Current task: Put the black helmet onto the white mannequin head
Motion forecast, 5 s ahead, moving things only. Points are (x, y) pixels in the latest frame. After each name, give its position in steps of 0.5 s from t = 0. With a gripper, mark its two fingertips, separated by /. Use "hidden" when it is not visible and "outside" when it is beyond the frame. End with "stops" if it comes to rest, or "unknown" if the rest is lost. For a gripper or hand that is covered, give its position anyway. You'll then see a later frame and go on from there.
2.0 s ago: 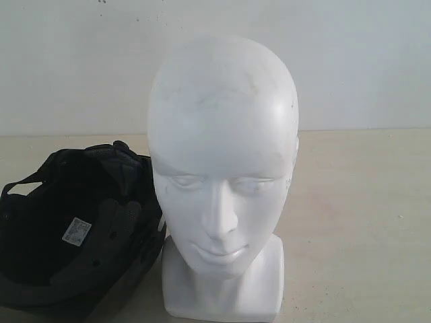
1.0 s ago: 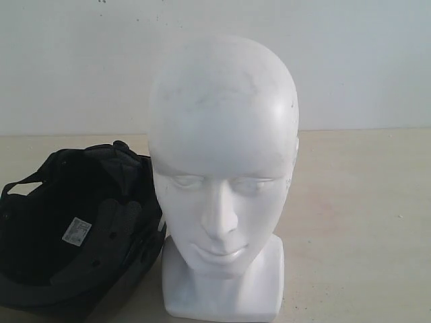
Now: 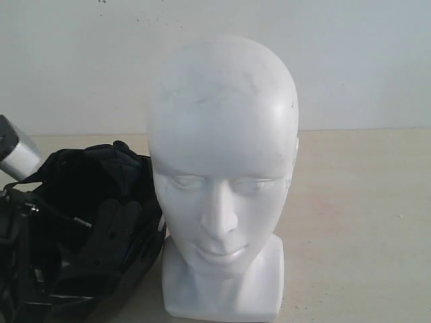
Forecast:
black helmet with tinted visor: (73, 231) (73, 231) (73, 231) (73, 231) (73, 231) (73, 231) (73, 230) (73, 228) (73, 227) (64, 230) (56, 233)
left gripper: (116, 277)/(101, 246) (139, 265)/(119, 230) (162, 253)/(138, 215) (166, 248)/(141, 211) (167, 260)/(140, 219) (165, 258)/(140, 219) (163, 263)/(139, 225) (162, 266)/(139, 233) (162, 265)/(143, 246) (135, 265)/(119, 246) (108, 266)/(95, 246)

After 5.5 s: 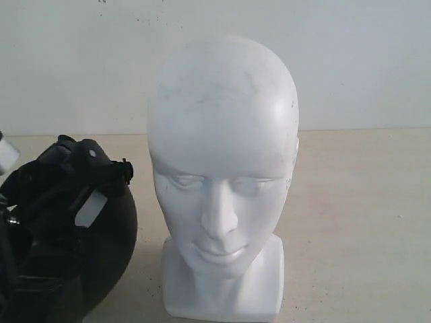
black helmet with tinted visor: (47, 236) (28, 221) (10, 205) (3, 192) hidden hidden (8, 72) (13, 10) hidden hidden hidden

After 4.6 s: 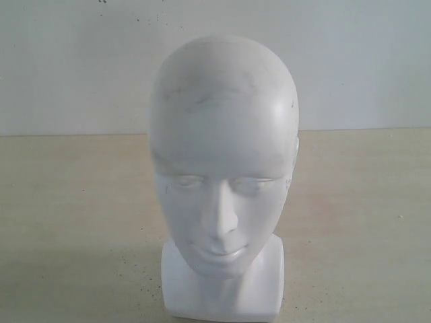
black helmet with tinted visor: hidden hidden (283, 17) (303, 40) (300, 37) (293, 37) (286, 44) (277, 47) (268, 50) (251, 55) (239, 61)
left gripper: outside outside outside outside (192, 0)/(212, 0) (182, 0)/(205, 0) (172, 0)/(195, 3) (158, 0)/(185, 10) (146, 0)/(174, 15) (125, 0)/(156, 26) (112, 0)/(143, 37)

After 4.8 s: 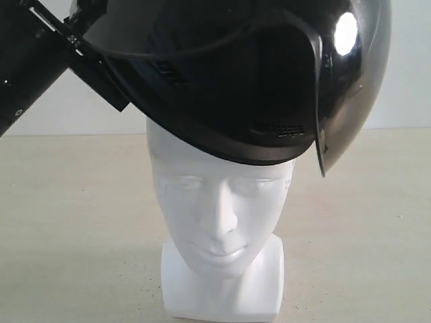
black helmet with tinted visor: (240, 59) (238, 65) (237, 65) (236, 69) (229, 80) (221, 92) (216, 101) (218, 106) stops
left gripper: (111, 0)/(141, 34) (113, 0)/(144, 42) (114, 0)/(145, 45) (119, 0)/(148, 50) (114, 13)/(143, 71) (107, 29)/(136, 96) (103, 43)/(133, 115) (107, 57)/(134, 127) (110, 65)/(135, 135) (113, 68)/(137, 137) (114, 80)/(136, 146)

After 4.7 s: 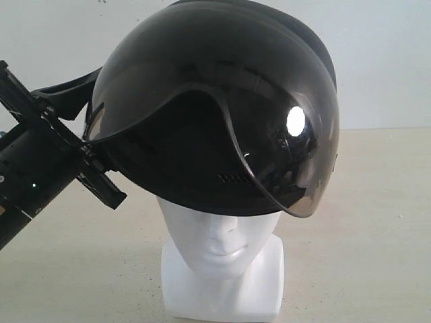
left gripper: (114, 69)/(138, 138) (113, 88)/(134, 151) (112, 108)/(130, 163) (106, 163)/(115, 213) (96, 226)/(97, 270) (87, 231)/(91, 251) outside outside outside outside outside

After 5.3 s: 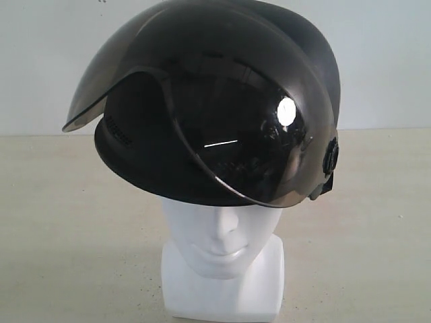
black helmet with tinted visor: (214, 104) (214, 104) (214, 104) (214, 104) (214, 104) (214, 104) (214, 104) (214, 104) (216, 104) (221, 104) (225, 111)
left gripper: outside outside outside outside outside outside outside outside (142, 2)/(135, 18) (140, 8)/(133, 26) (131, 47)/(123, 63)
right gripper: outside outside (402, 42)/(401, 65) (403, 41)/(401, 64) (402, 40)/(401, 63) (402, 40)/(401, 63) (402, 39)/(401, 63) outside (354, 0)/(354, 0) (286, 0)/(287, 9) (256, 11)/(259, 28)

